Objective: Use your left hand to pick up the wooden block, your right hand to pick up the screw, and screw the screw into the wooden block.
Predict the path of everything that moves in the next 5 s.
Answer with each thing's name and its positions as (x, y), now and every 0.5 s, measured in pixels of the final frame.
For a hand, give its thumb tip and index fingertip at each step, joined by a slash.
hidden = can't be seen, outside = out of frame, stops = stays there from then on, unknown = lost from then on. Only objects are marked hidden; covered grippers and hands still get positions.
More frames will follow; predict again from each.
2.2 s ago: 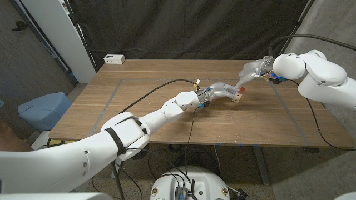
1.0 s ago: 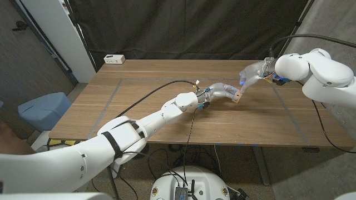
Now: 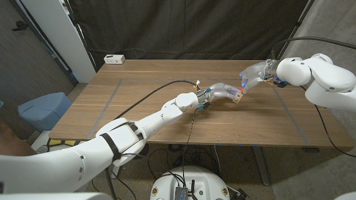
right hand: (244, 93)/(244, 85) (244, 93)/(243, 85) (243, 92)/(242, 86) (242, 92)/(242, 86) (241, 92)/(241, 86) (240, 92)/(241, 86) (238, 91)/(241, 86) (236, 90)/(242, 86) (235, 88)/(243, 86) stops

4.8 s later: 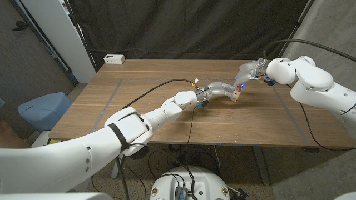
right hand: (234, 86)/(243, 86) (233, 86)/(243, 86) (232, 84)/(243, 84) (231, 83)/(243, 82) (234, 86)/(241, 82) (237, 88)/(240, 83) (240, 91)/(240, 83) stops

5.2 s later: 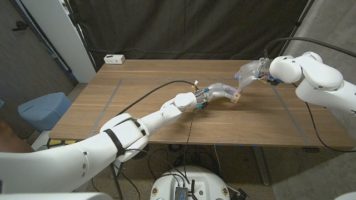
wooden block with holes: (235, 97) (235, 97) (234, 97) (234, 96) (234, 96) (235, 97) (235, 96) (234, 95) (234, 93) (233, 91) (233, 88)
red screw: (240, 91) (239, 91) (238, 90) (238, 90) (238, 90) (238, 90) (239, 90) (238, 88) (238, 86) (237, 83) (237, 81)
left hand: (233, 98)/(236, 92) (232, 98)/(235, 91) (231, 97)/(234, 91) (231, 97)/(234, 91) (231, 97)/(234, 91) (232, 97)/(234, 91) (232, 97)/(235, 91) (232, 96)/(234, 90) (231, 94)/(234, 87) (230, 91)/(234, 85) (231, 89)/(233, 83)
right hand: (239, 92)/(241, 87) (236, 92)/(241, 87) (234, 90)/(241, 87) (233, 89)/(242, 87) (233, 88)/(243, 88) (234, 87)/(244, 88) (234, 86)/(245, 87) (235, 81)/(246, 83) (237, 75)/(247, 79) (239, 69)/(247, 74) (241, 67)/(246, 72)

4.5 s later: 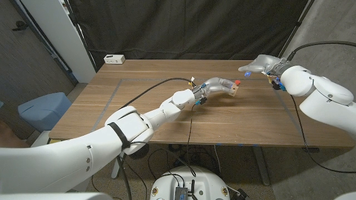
wooden block with holes: (233, 91) (233, 88) (234, 85) (234, 83) (233, 82) (233, 83) (234, 84) (235, 85) stops
red screw: (237, 83) (237, 81) (237, 79) (236, 76) (236, 76) (236, 76) (237, 77) (238, 78) stops
right hand: (239, 69)/(247, 74) (241, 67)/(246, 72) (243, 65)/(246, 70) (245, 63)/(247, 69) (247, 64)/(248, 70) (248, 65)/(248, 71) (248, 67)/(247, 72) (248, 68)/(245, 72) (247, 69)/(243, 74) stops

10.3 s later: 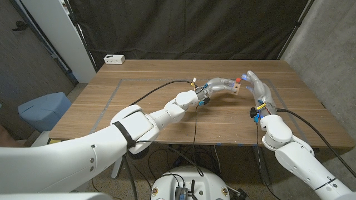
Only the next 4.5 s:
right hand: (249, 72)/(244, 77) (248, 73)/(242, 78) (248, 74)/(242, 79) (249, 74)/(243, 80) (250, 75)/(243, 81) (249, 76)/(243, 82) (249, 77)/(241, 83) (248, 77)/(240, 84) (249, 77)/(241, 84) (253, 77)/(246, 83)

